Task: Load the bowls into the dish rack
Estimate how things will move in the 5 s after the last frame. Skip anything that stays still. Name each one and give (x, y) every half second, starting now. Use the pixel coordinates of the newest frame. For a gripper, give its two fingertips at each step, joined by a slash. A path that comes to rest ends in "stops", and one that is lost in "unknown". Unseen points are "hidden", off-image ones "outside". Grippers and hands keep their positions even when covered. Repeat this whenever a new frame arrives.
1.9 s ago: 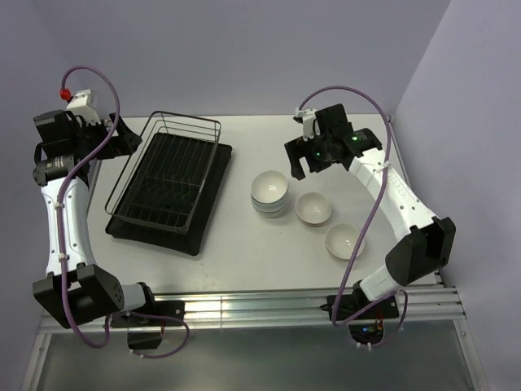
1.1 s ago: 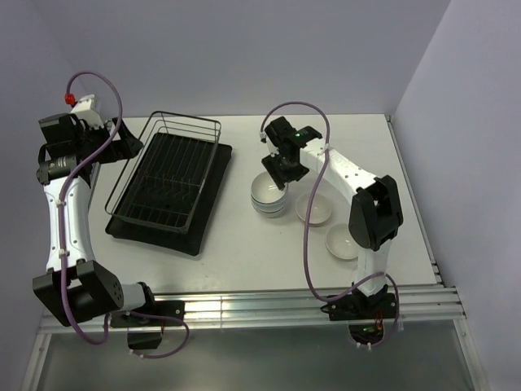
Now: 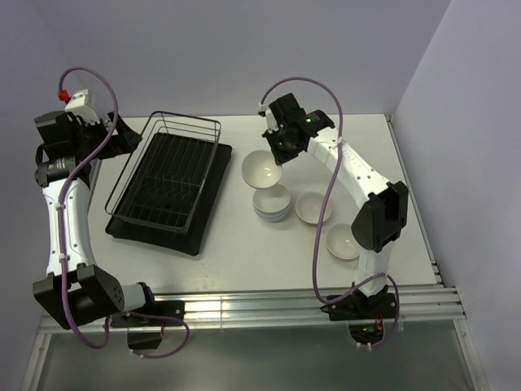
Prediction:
white bowl with pale blue outside: (261, 169) (251, 143) (246, 141) (246, 142) (246, 143) (245, 144) (223, 138) (195, 135) (186, 139) (184, 145) (192, 147)
robot's left gripper: (113, 141)/(140, 136) (157, 129)/(171, 126) (222, 146)/(230, 143) (231, 151)/(239, 146) (234, 150)/(239, 144) (233, 152)/(239, 146) (212, 147)/(221, 139) (177, 139)/(193, 136) (170, 141)/(189, 142) (173, 144)/(190, 148) (181, 144)/(199, 150)
robot's right gripper: (279, 162)/(279, 162) (266, 137)/(266, 137) (260, 134)/(260, 134) (259, 135)/(259, 135) (259, 136)/(259, 136) (255, 139)/(260, 137) (247, 143)/(266, 133) (261, 135)/(280, 127) (267, 136)/(286, 130) (271, 137)/(291, 131) (272, 137)/(293, 131)

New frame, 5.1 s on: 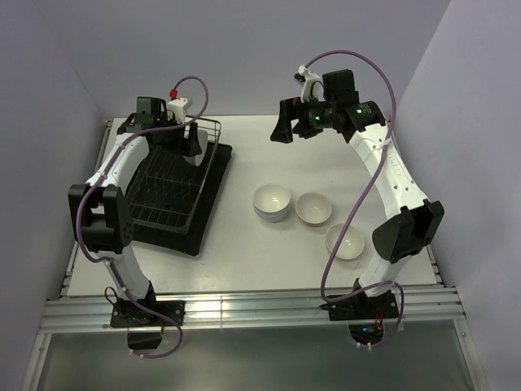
white bowl with pale blue outside: (272, 200) (272, 200) (272, 200) (272, 200) (272, 200) (272, 200) (272, 200) (272, 200) (272, 200) (273, 203) (269, 187)
robot's left gripper: (184, 146)/(201, 151) (181, 147)/(198, 154) (181, 150)/(198, 156) (183, 149)/(201, 156) (185, 150)/(204, 158) (190, 152)/(210, 160) (186, 135)/(207, 146) (183, 131)/(206, 141) (185, 139)/(207, 147) stops
robot's right gripper: (272, 137)/(293, 131) (272, 138)/(293, 132) (273, 140)/(294, 133) (273, 140)/(294, 134) (273, 140)/(294, 133) (273, 140)/(294, 133) (276, 148)/(295, 141) (282, 192)/(296, 186) (286, 199)/(296, 195) (289, 199)/(289, 199) (285, 193)/(285, 193)

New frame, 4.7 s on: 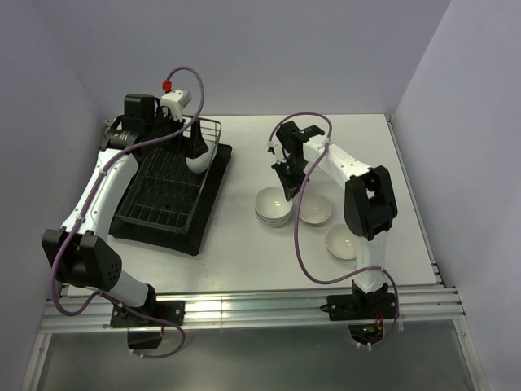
white bowl with pale blue outside: (274, 204) (267, 179) (259, 146) (249, 146) (243, 150) (238, 150) (232, 149) (189, 139) (169, 141) (171, 146) (176, 149)
robot's left gripper: (185, 140)/(208, 148) (184, 138)/(205, 144) (208, 142)/(223, 147) (223, 150)/(237, 151) (229, 158)/(241, 155) (233, 160)/(240, 156) (226, 158)/(234, 153) (171, 137)/(185, 133) (156, 147)/(174, 147) (160, 148)/(177, 151) (166, 150)/(183, 154)
robot's right gripper: (289, 199)/(289, 199) (281, 183)/(281, 183) (273, 138)/(274, 138) (262, 142)/(262, 142) (255, 145)/(256, 145) (254, 145)/(254, 145) (244, 148)/(261, 140) (248, 144)/(267, 136) stops

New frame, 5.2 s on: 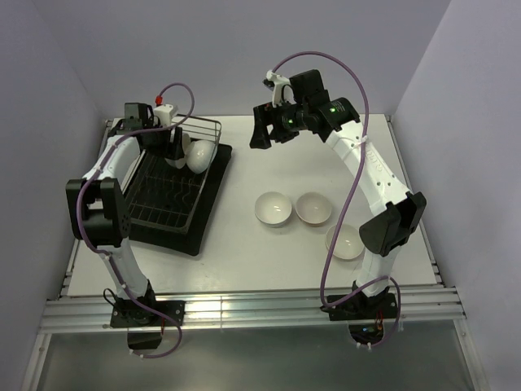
white bowl with pale blue outside: (177, 150) (180, 151) (181, 151) (183, 151) (186, 150) stops
robot's left gripper: (167, 150)/(184, 155) (171, 150)/(188, 156) (171, 151)/(189, 156) (174, 149)/(194, 155) (177, 148)/(199, 155) (181, 145)/(203, 151) (181, 144)/(203, 152) (180, 144)/(201, 152) (182, 144)/(203, 152) (181, 144)/(202, 151) (177, 148)/(198, 154)

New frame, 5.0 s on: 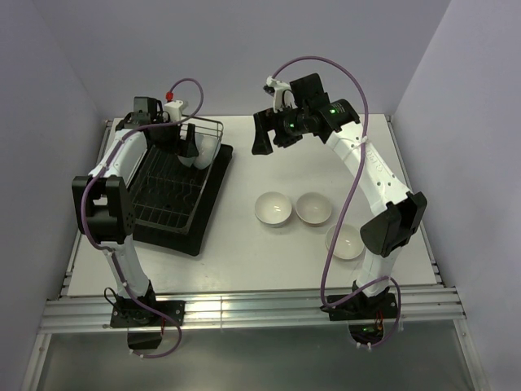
white bowl with pale blue outside: (274, 209) (274, 209) (274, 209) (274, 209) (274, 209) (274, 209) (274, 209) (269, 212) (253, 170) (249, 161) (248, 160)
robot's left gripper: (177, 148)/(198, 154) (176, 148)/(196, 153) (175, 144)/(196, 149) (174, 142)/(195, 147) (165, 127)/(185, 138) (177, 156)/(193, 166) (173, 150)/(190, 157) (174, 156)/(191, 160) (200, 167)/(216, 172) (217, 167)/(228, 165) (226, 168)/(236, 162)
robot's right gripper: (253, 151)/(274, 142) (253, 151)/(274, 142) (253, 151)/(274, 142) (254, 153)/(274, 143) (272, 177)/(287, 165) (278, 196)/(291, 185) (280, 206)/(286, 200) (281, 203)/(281, 203) (265, 164)/(265, 164) (263, 155)/(263, 155) (261, 156)/(261, 156)

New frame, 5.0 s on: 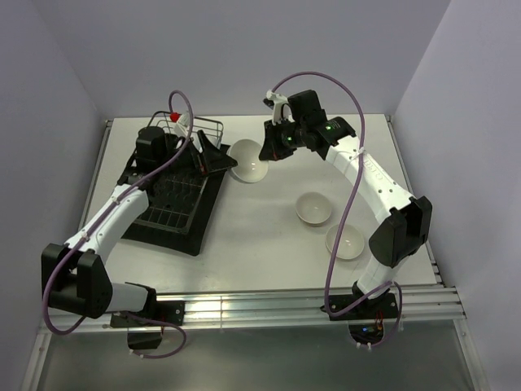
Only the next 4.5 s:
white bowl with pale blue outside: (247, 160) (247, 162) (243, 163) (210, 153) (168, 133) (159, 133) (155, 133) (159, 136) (162, 140) (165, 143)
robot's left gripper: (226, 168)/(237, 162) (234, 169)/(241, 162) (234, 172)/(241, 164) (200, 162)/(209, 154) (154, 139)/(169, 136) (143, 135)/(161, 132) (139, 136)/(158, 135) (147, 135)/(167, 138) (151, 138)/(170, 143) (154, 140)/(173, 146)
robot's right gripper: (261, 156)/(261, 156) (260, 157)/(260, 157) (253, 161)/(263, 157) (248, 162)/(266, 154) (253, 162)/(270, 154) stops

